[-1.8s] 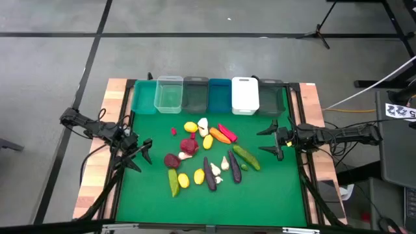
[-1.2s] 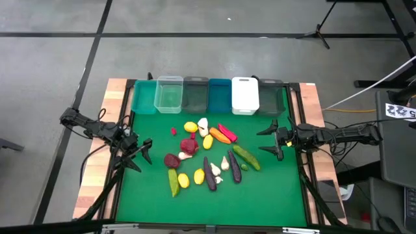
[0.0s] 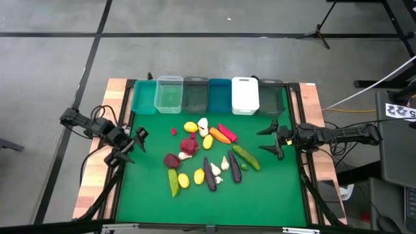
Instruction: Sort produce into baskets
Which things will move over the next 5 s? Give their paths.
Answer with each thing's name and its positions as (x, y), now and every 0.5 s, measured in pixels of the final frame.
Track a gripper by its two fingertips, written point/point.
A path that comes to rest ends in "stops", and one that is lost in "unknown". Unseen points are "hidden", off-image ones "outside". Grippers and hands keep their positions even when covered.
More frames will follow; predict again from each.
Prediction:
robot's left gripper: (144, 153)/(134, 163) (147, 150)/(138, 160) (148, 146)/(139, 157) (150, 138)/(143, 149) (143, 127)/(134, 137) (168, 133)/(162, 145) (176, 149)/(175, 161) (170, 149)/(169, 161) (175, 154)/(171, 169) (173, 154)/(168, 167) (173, 156)/(168, 169)
robot's right gripper: (259, 147)/(257, 134) (260, 140)/(258, 129) (260, 139)/(258, 129) (260, 139)/(258, 128) (261, 138)/(259, 127) (272, 133)/(267, 121) (268, 138)/(264, 127) (266, 140)/(262, 128) stops

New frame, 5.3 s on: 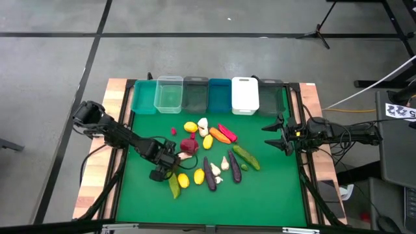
dark purple round produce: (172, 161) (170, 150) (160, 120) (151, 99) hidden hidden hidden hidden hidden hidden hidden
robot's left gripper: (172, 158)/(168, 169) (170, 153)/(169, 163) (157, 115)/(165, 122) (140, 96)/(151, 97) (138, 97)/(149, 98) (144, 96)/(154, 98) (141, 99)/(151, 102) (139, 103)/(149, 106) (139, 103)/(149, 105) (140, 103)/(153, 107) (155, 103)/(166, 108)

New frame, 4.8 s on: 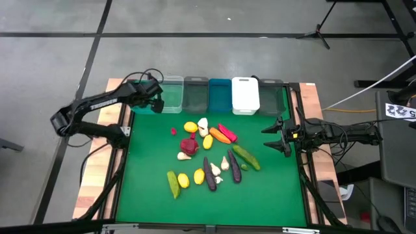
red-orange pomegranate: (189, 146) (189, 146) (189, 146) (189, 146) (190, 147) (191, 148) (191, 148) (188, 142) (186, 136) (184, 150) (185, 151)
white garlic bulb: (203, 124) (203, 124) (203, 124) (203, 124) (203, 124) (203, 124) (203, 124) (203, 124) (204, 122) (211, 117) (211, 117)
robot's left gripper: (141, 100)/(154, 105) (159, 109)/(169, 112) (190, 131)/(191, 144) (193, 140)/(192, 154) (191, 139)/(190, 152) (191, 142)/(190, 155) (191, 144)/(191, 154) (189, 136)/(190, 146) (181, 124)/(185, 132) (182, 134)/(184, 143) (189, 148)/(190, 158)

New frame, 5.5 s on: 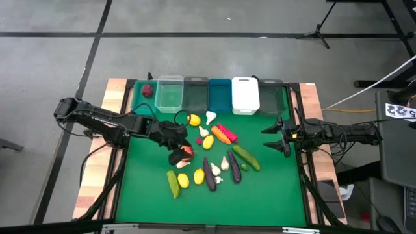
red-orange pomegranate: (185, 152) hidden hidden (185, 154) (185, 154) (185, 154) (183, 153) (179, 148) (166, 125) (155, 106) (147, 101)
robot's left gripper: (191, 147)/(192, 157) (197, 147)/(194, 160) (187, 140)/(189, 156) (187, 144)/(189, 159) (186, 144)/(188, 158) (186, 149)/(189, 162) (185, 150)/(188, 161) (183, 143)/(186, 154) (167, 117)/(176, 125) (146, 95)/(158, 99) (138, 96)/(151, 95)

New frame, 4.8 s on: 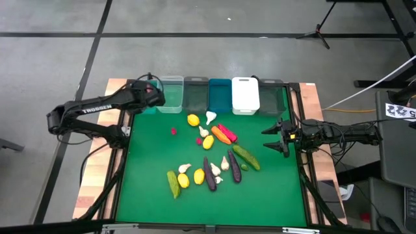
robot's left gripper: (138, 94)/(151, 94) (137, 97)/(149, 95) (138, 101)/(150, 99) (138, 102)/(154, 102) (152, 97)/(167, 99) (168, 123)/(178, 129) (167, 128)/(177, 133) (178, 134)/(186, 135) (179, 134)/(187, 137) (183, 131)/(189, 137) (183, 130)/(189, 137)
robot's right gripper: (263, 145)/(262, 134) (263, 145)/(262, 134) (263, 145)/(262, 134) (263, 145)/(262, 134) (263, 145)/(262, 134) (263, 145)/(262, 134) (263, 145)/(262, 134) (259, 142)/(260, 132) (245, 150)/(248, 139) (246, 155)/(250, 144) (244, 159)/(249, 149)

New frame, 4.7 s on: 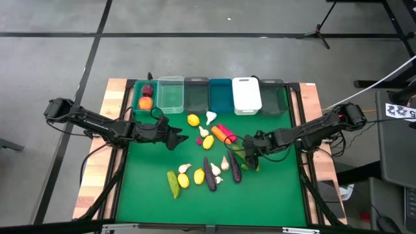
dark green cucumber: (247, 157) (248, 157) (249, 155) (244, 149) (238, 141) (229, 131) (226, 128) (226, 128) (225, 127) (222, 123) (197, 97)
robot's left gripper: (183, 131)/(189, 138) (183, 130)/(189, 137) (183, 130)/(189, 137) (187, 125)/(190, 133) (189, 115)/(190, 129) (207, 118)/(210, 136) (219, 115)/(222, 133) (222, 117)/(224, 134) (223, 120)/(224, 129) (221, 117)/(223, 124) (195, 88)/(201, 93)
robot's right gripper: (244, 158)/(249, 147) (247, 160)/(251, 149) (249, 159)/(252, 151) (247, 153)/(249, 147) (228, 141)/(230, 134) (222, 131)/(222, 123) (222, 133)/(222, 125) (222, 134)/(222, 125) (222, 133)/(222, 125) (223, 137)/(223, 126) (225, 140)/(227, 127)

